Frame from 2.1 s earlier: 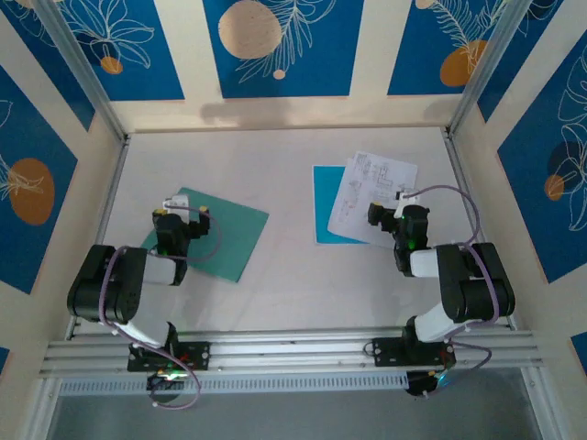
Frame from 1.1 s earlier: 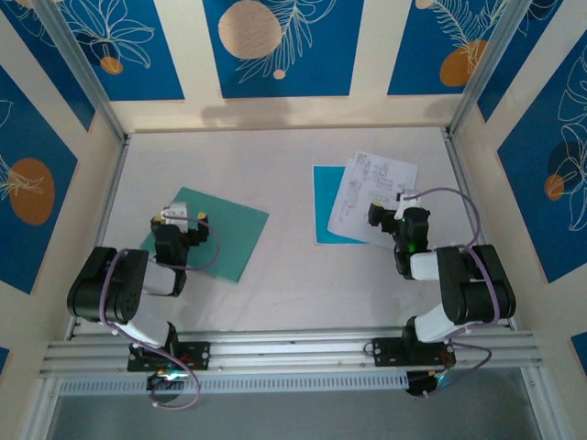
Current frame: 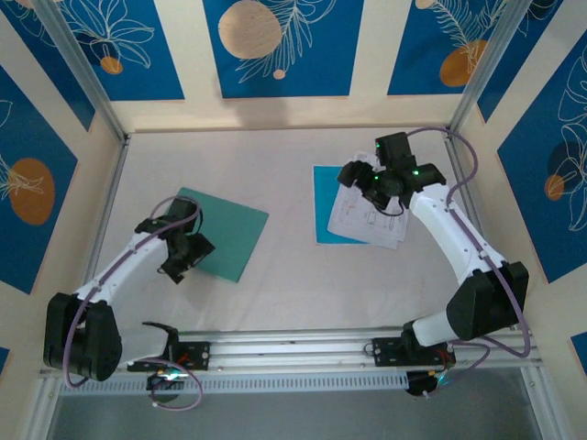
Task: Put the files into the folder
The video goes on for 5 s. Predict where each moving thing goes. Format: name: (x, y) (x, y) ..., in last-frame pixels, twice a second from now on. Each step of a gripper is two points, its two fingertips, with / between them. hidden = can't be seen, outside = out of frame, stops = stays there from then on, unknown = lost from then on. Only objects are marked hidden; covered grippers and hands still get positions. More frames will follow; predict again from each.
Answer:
green folder: (207, 233) (211, 231) (230, 224) (240, 224) (243, 223) (245, 223) (246, 223) (260, 224) stops
robot's left gripper: (184, 273)/(205, 253) (196, 277)/(212, 264) (211, 257)/(215, 256) (211, 254)/(211, 254) (212, 248)/(212, 248) (212, 229)/(227, 229) (246, 274)/(261, 258) (225, 267)/(237, 249) (227, 267)/(238, 249) (232, 271)/(243, 253) (237, 270)/(247, 251)
robot's right gripper: (343, 180)/(365, 195) (323, 198)/(344, 210) (322, 200)/(344, 212) (310, 213)/(331, 225) (289, 214)/(310, 226) (274, 207)/(292, 218) (269, 214)/(287, 223) (280, 234)/(298, 245) (282, 225)/(300, 237) stops

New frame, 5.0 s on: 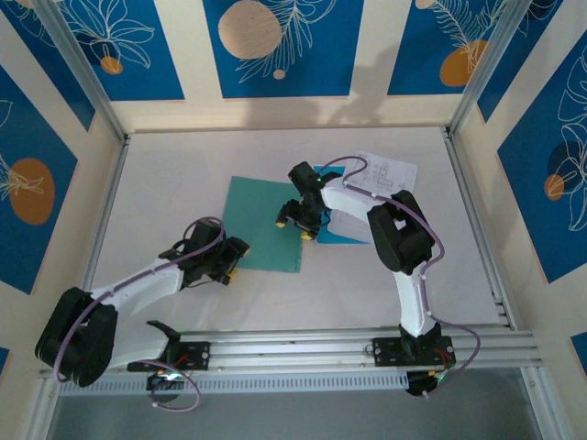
robot's left gripper: (237, 270)/(247, 251) (238, 270)/(248, 251) (238, 272)/(247, 254) (242, 269)/(249, 252) (243, 268)/(247, 257) (248, 256)/(250, 247) (250, 248)/(250, 246) (249, 247)/(249, 247) (249, 248)/(249, 248) (246, 245)/(256, 230) (272, 233)/(295, 242)
robot's right gripper: (282, 226)/(301, 235) (281, 225)/(300, 233) (281, 227)/(301, 235) (281, 227)/(301, 236) (281, 227)/(301, 236) (282, 227)/(301, 235) (281, 226)/(301, 235) (283, 226)/(297, 233) (290, 225)/(293, 227) (289, 219)/(290, 219) (288, 212)/(288, 212)

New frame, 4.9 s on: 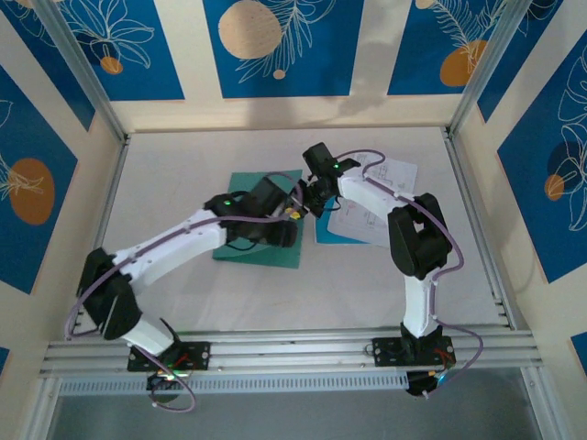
green folder: (261, 219) (262, 220) (268, 217) (266, 221) (248, 220) (229, 225) (232, 229) (232, 229) (237, 228) (242, 228) (245, 227)
robot's left gripper: (267, 232)/(290, 237) (271, 233)/(275, 235) (265, 224)/(266, 224) (251, 222)/(252, 222) (180, 228)/(197, 223) (146, 230)/(164, 214) (244, 219)/(248, 218) (275, 241)/(276, 241) (280, 241)/(281, 241) (291, 237)/(292, 237) (267, 219)/(276, 217)
robot's right gripper: (288, 213)/(289, 214) (288, 213)/(288, 214) (304, 191)/(319, 206) (294, 236)/(297, 238) (297, 241)/(298, 242) (298, 238)/(300, 239) (312, 213)/(318, 218) (322, 234)/(326, 237) (325, 241)/(329, 244) (329, 249)/(334, 252) (318, 210)/(323, 213)

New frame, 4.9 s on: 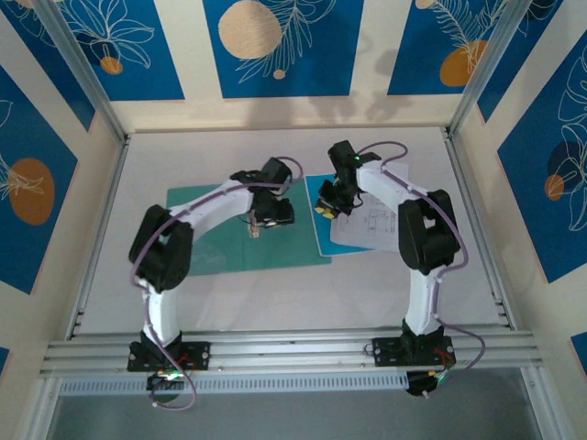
green folder: (244, 227) (249, 227) (264, 228) (279, 229) (284, 230) (288, 229) stops
white printed sheet: (374, 200) (371, 202) (367, 204) (370, 202) (368, 206) (360, 215) stops
white printed sheet: (368, 208) (364, 210) (361, 213) (366, 211) (363, 214) (356, 224) (352, 228) stops
robot's left gripper: (280, 224)/(289, 222) (240, 228)/(248, 226) (266, 232)/(271, 231) (280, 235)/(285, 233) (285, 234)/(291, 233) (286, 233)/(291, 232) (289, 228)/(300, 224) (321, 227)/(331, 222) (321, 233)/(330, 229) (326, 234)/(331, 233) (328, 233)/(328, 233)
robot's right gripper: (319, 212)/(324, 215) (319, 219)/(324, 221) (310, 231)/(315, 234) (357, 213)/(362, 218) (374, 232)/(379, 237) (363, 248)/(369, 252) (362, 237)/(369, 242) (363, 239)/(369, 244) (362, 241)/(368, 246) (362, 241)/(368, 246) (357, 235)/(369, 244)

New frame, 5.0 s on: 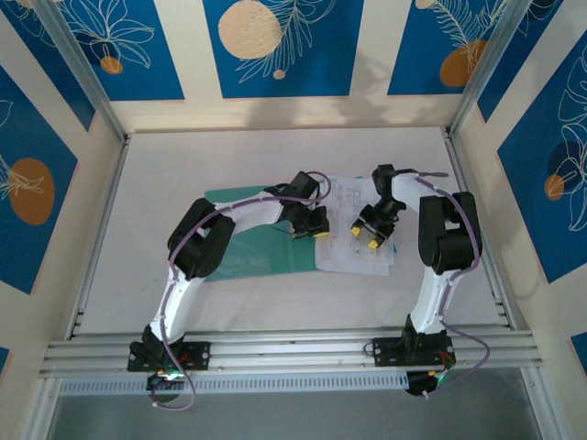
white printed sheet: (357, 218) (349, 210) (299, 219) (278, 228) (274, 230) (274, 230) (272, 232) stops
robot's left gripper: (328, 233)/(328, 233) (323, 214)/(323, 214) (269, 228)/(269, 228) (249, 239)/(249, 239) (244, 241)/(244, 241) (244, 243)/(244, 243) (244, 245)/(244, 245) (242, 248)/(242, 248) stops
robot's right gripper: (357, 235)/(369, 244) (361, 194)/(377, 207) (349, 198)/(367, 210) (314, 207)/(329, 215) (292, 210)/(307, 217) (288, 215)/(303, 221) (285, 220)/(299, 228) (286, 225)/(299, 233) (286, 240)/(296, 244) (287, 242)/(293, 244) (292, 245)/(292, 245)

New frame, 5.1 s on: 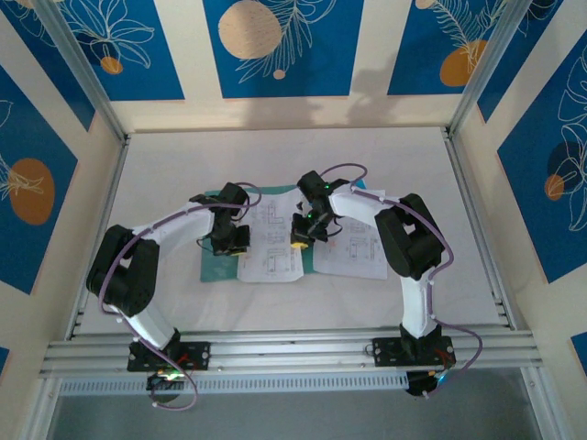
white printed sheet: (271, 236) (288, 214) (288, 197) (279, 199) (281, 200) (282, 201) (278, 206) (278, 209) (274, 216) (264, 221) (253, 224)
robot's left gripper: (241, 251)/(241, 251) (211, 253)/(221, 248) (201, 268)/(201, 268) (202, 278)/(202, 278) stops
robot's right gripper: (294, 246)/(295, 246) (307, 223)/(308, 223) (306, 207)/(307, 207) (293, 214)/(294, 214) (292, 212)/(293, 212) (298, 216)/(298, 215) (291, 222)/(292, 222) (293, 219)/(294, 219) (292, 227)/(292, 227) (283, 232)/(283, 232) (273, 233)/(273, 233)

